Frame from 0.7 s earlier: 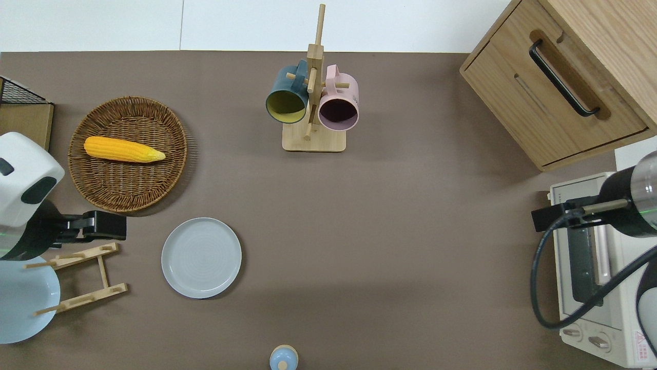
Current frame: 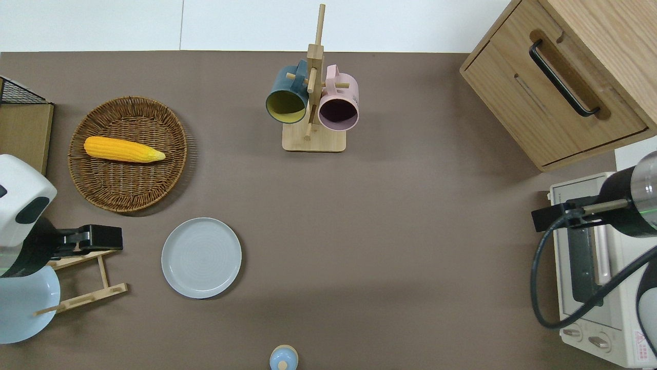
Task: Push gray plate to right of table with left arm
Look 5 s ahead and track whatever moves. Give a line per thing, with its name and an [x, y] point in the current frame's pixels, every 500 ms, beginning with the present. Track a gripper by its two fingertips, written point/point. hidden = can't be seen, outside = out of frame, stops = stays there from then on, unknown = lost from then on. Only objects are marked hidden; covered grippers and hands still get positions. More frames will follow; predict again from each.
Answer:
gray plate: [201, 257] [201, 257] [201, 257] [201, 257] [201, 257] [215, 254] [251, 252] [289, 251] [325, 250] [347, 248] [368, 246]
robot's left gripper: [119, 244]/[61, 254] [145, 243]/[96, 252] [160, 250]/[119, 256] [176, 262]/[141, 267] [179, 265]/[160, 268] [183, 264]/[180, 265] [222, 264]/[221, 264] [262, 265]/[261, 265] [295, 263]/[294, 264] [323, 261]/[322, 261] [342, 263]/[341, 263]

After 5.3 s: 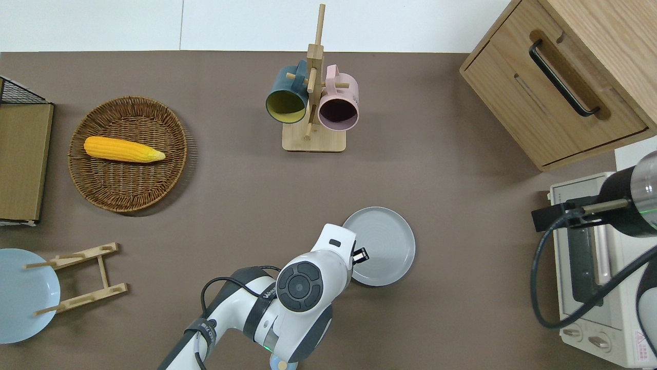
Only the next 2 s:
robot's left gripper: [352, 260]/[343, 264] [358, 251]/[324, 264] [298, 228]/[260, 236] [207, 219]/[165, 224] [148, 224]/[98, 231]

